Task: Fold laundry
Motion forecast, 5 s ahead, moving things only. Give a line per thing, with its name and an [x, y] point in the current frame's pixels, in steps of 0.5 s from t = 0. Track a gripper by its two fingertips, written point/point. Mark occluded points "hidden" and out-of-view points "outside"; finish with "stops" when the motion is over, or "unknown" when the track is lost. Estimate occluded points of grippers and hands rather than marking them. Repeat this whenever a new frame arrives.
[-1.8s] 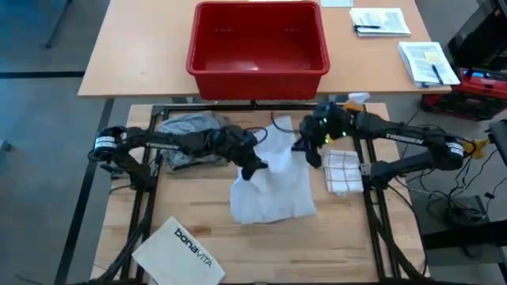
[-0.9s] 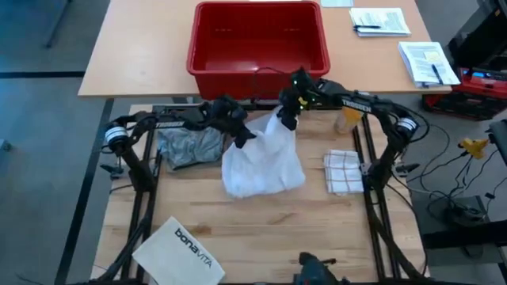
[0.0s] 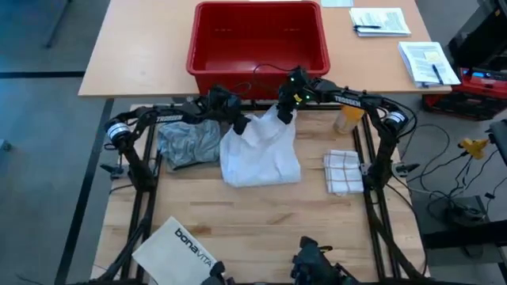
white cloth: [261, 150] [262, 149] [263, 151] [270, 166] [276, 182] [281, 195] [281, 196] [281, 196] [281, 195] [281, 190] [281, 189]
left gripper: [250, 121]/[250, 120] [253, 144]/[252, 138] [256, 166]/[253, 157] [255, 186]/[253, 179] [254, 206]/[253, 202] [255, 214]/[257, 211] [259, 207]/[261, 205] stops
right gripper: [276, 108]/[276, 106] [277, 129]/[277, 124] [280, 150]/[280, 144] [289, 178]/[289, 173] [298, 205]/[297, 202] [304, 229]/[305, 224] [294, 205]/[294, 201] [283, 195]/[281, 192] [275, 168]/[274, 166] [278, 162]/[277, 159] [279, 163]/[278, 160]

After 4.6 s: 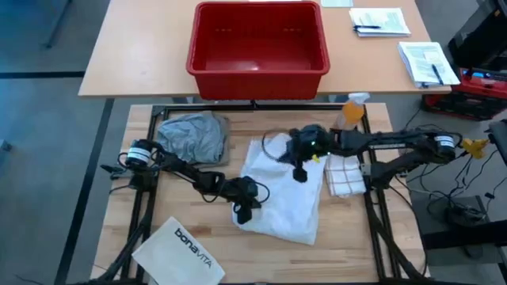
white cloth: [281, 189] [281, 189] [281, 189] [280, 189] [280, 189] [280, 189] [276, 189] [278, 179] stops
left gripper: [259, 207]/[261, 206] [260, 206]/[262, 204] [261, 205]/[263, 203] [266, 200]/[268, 198] [284, 176]/[284, 174] [286, 171]/[287, 169] [283, 174]/[284, 173] [280, 166]/[280, 165] stops
right gripper: [279, 162]/[278, 159] [279, 163]/[278, 161] [279, 165]/[278, 162] [283, 171]/[282, 169] [286, 173]/[286, 171] [288, 172]/[288, 169] [284, 175]/[284, 173] [288, 163]/[288, 161] [293, 162]/[293, 161] [301, 167]/[301, 165] [305, 181]/[305, 179]

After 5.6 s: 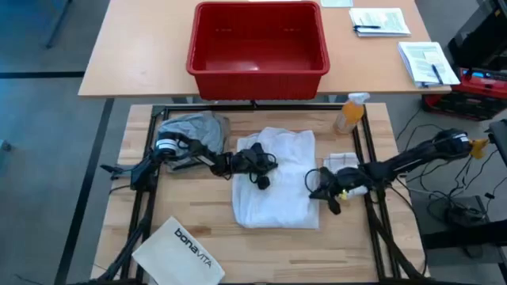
white cloth: [276, 179] [276, 179] [276, 179] [276, 179] [276, 179] [276, 179] [276, 179] [275, 184] [275, 190] [276, 187] [279, 167]
left gripper: [278, 166]/[278, 164] [271, 167]/[273, 164] [246, 183]/[253, 174] [245, 190]/[252, 177] [264, 186]/[266, 176] [274, 181]/[274, 174] [271, 177]/[271, 173] [267, 182]/[268, 178] [263, 186]/[265, 181] [258, 181]/[260, 177] [257, 179]/[259, 175]
right gripper: [309, 198]/[309, 196] [310, 195]/[309, 192] [315, 198]/[312, 188] [312, 210]/[306, 192] [293, 228]/[289, 210] [279, 236]/[278, 218] [277, 228]/[277, 216] [278, 227]/[278, 222] [278, 223]/[279, 219] [277, 200]/[279, 195] [278, 170]/[280, 165]

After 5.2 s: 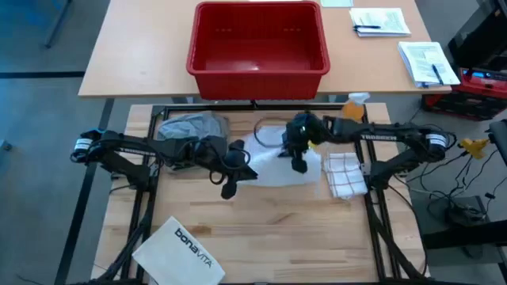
white cloth: [280, 157] [276, 144] [273, 140] [273, 147] [271, 194] [269, 215] [269, 210] [268, 206] [266, 204] stops
left gripper: [257, 179]/[258, 175] [257, 176]/[259, 172] [257, 177]/[258, 173] [257, 179]/[258, 175] [250, 175]/[251, 171] [249, 180]/[250, 176] [255, 192]/[257, 189] [259, 202]/[261, 199] [252, 199]/[254, 196] [249, 196]/[251, 193] [251, 195]/[253, 192]
right gripper: [278, 157]/[280, 153] [276, 132]/[278, 129] [274, 131]/[275, 128] [274, 144]/[275, 142] [270, 191]/[271, 188] [270, 212]/[271, 209] [272, 211]/[273, 208] [273, 208]/[273, 205] [270, 196]/[270, 192] [268, 187]/[269, 182] [267, 185]/[269, 177]

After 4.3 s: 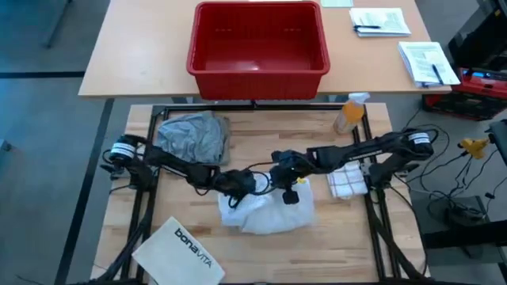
left gripper: [248, 197]/[250, 194] [250, 196]/[252, 192] [252, 194]/[254, 191] [254, 192]/[256, 189] [261, 192]/[262, 189] [267, 191]/[268, 189] [273, 190]/[274, 188] [270, 197]/[271, 195] [267, 204]/[268, 203] [264, 211]/[266, 209] [264, 211]/[266, 209]
right gripper: [269, 188]/[269, 184] [268, 186]/[269, 179] [267, 184]/[269, 173] [266, 181]/[269, 168] [270, 183]/[271, 174] [274, 186]/[274, 180] [277, 188]/[277, 186] [276, 196]/[276, 195] [275, 205]/[275, 203] stops

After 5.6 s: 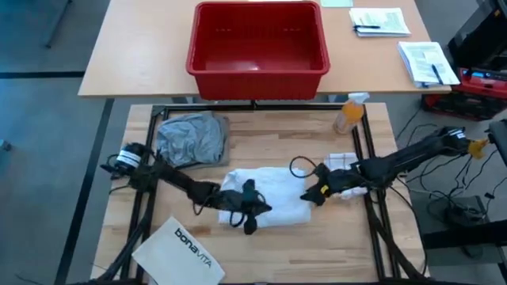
folded checkered towel: [345, 175] [344, 176] [341, 178] [341, 179] [334, 182] [322, 186] stops
left gripper: [271, 210]/[273, 207] [281, 197]/[282, 195] [279, 199]/[280, 196] [279, 199]/[280, 197] [279, 200]/[280, 198] [278, 203]/[280, 199] [273, 194]/[275, 191] [236, 177]/[238, 173] [241, 183]/[243, 180] [244, 188]/[245, 186] [231, 178]/[234, 172]
right gripper: [300, 199]/[301, 196] [305, 201]/[306, 198] [299, 203]/[300, 200] [303, 203]/[301, 198] [290, 205]/[286, 200] [275, 212]/[273, 209] [278, 211]/[276, 208] [276, 204]/[275, 202] [277, 206]/[276, 204] [279, 209]/[278, 206] [279, 210]/[278, 207]

